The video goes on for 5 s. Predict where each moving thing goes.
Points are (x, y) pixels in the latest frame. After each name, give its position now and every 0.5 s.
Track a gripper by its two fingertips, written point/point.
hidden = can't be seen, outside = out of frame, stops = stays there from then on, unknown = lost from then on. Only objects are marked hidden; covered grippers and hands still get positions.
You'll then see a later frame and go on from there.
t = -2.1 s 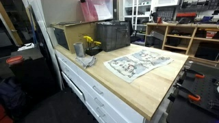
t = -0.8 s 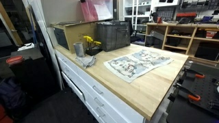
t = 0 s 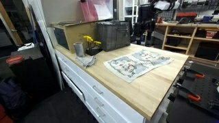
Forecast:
gripper: (148, 41)/(139, 45) (147, 44)/(139, 49) (141, 47)/(131, 51) (133, 56)/(123, 59) (130, 55)/(121, 59) (131, 55)/(122, 59) (130, 64)/(121, 68) (129, 77)/(121, 83) (129, 78)/(123, 84) (127, 80)/(125, 82) (125, 70)/(125, 70)

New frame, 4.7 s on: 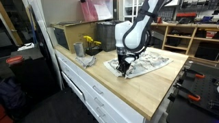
white snowman-print towel: (138, 63) (139, 62) (141, 61) (142, 60) (143, 60) (143, 59) (145, 59) (146, 59) (147, 59) (150, 58) (153, 57)
gripper: (124, 76)/(124, 76) (127, 64)/(127, 64) (131, 54)/(131, 54) (136, 52)/(136, 52) (142, 51)/(142, 51) (143, 49)/(143, 49) (150, 49)/(150, 50) (153, 50)/(152, 50) (152, 50)/(152, 50) (157, 46)/(156, 46) (167, 45)/(167, 45)

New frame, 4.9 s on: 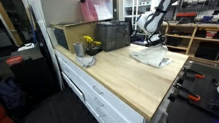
gripper: (164, 45)/(164, 45) (175, 48)/(175, 48) (180, 49)/(175, 51) (173, 44)/(164, 47) (163, 44)/(154, 46) (153, 47)/(144, 49) (147, 50)/(138, 53) (145, 53)/(139, 58) (142, 55)/(140, 58) (140, 57)/(139, 57) (136, 59)/(136, 59)

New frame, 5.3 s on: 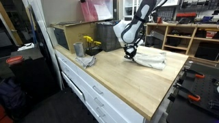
white snowman-print towel: (149, 61) (147, 62) (144, 62) stops
gripper: (134, 60)/(133, 61) (132, 61)/(131, 62) (134, 51)/(129, 56) (139, 50)/(130, 54) (136, 54)/(127, 56) (135, 56)/(127, 57) (139, 57)/(134, 59) (137, 57)/(137, 57) (139, 56)/(135, 57) (139, 52)/(131, 53) (142, 53)/(134, 54)

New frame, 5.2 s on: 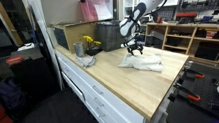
gripper: (142, 54)/(134, 56) (141, 57)/(134, 58) (139, 57)/(138, 58) (136, 58)/(136, 58) (132, 52)/(132, 52) (131, 47)/(131, 47) (130, 47)/(130, 47) (134, 46)/(130, 46) (147, 45)/(139, 47) (158, 45)/(150, 48) (166, 48)/(156, 51)

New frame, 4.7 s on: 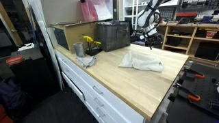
white snowman-print towel: (141, 62) (141, 62) (141, 62) (141, 62) (142, 62) (144, 63) (146, 62) (146, 61) (142, 61) (138, 61) (136, 61)
gripper: (161, 46)/(152, 49) (168, 50)/(157, 53) (169, 55)/(157, 56) (167, 58)/(155, 59) (165, 63)/(155, 63) (162, 63)/(159, 63) (162, 59)/(161, 59) (157, 54)/(156, 55) (145, 50)/(144, 51) (136, 49)/(135, 50) (133, 48)/(128, 50)

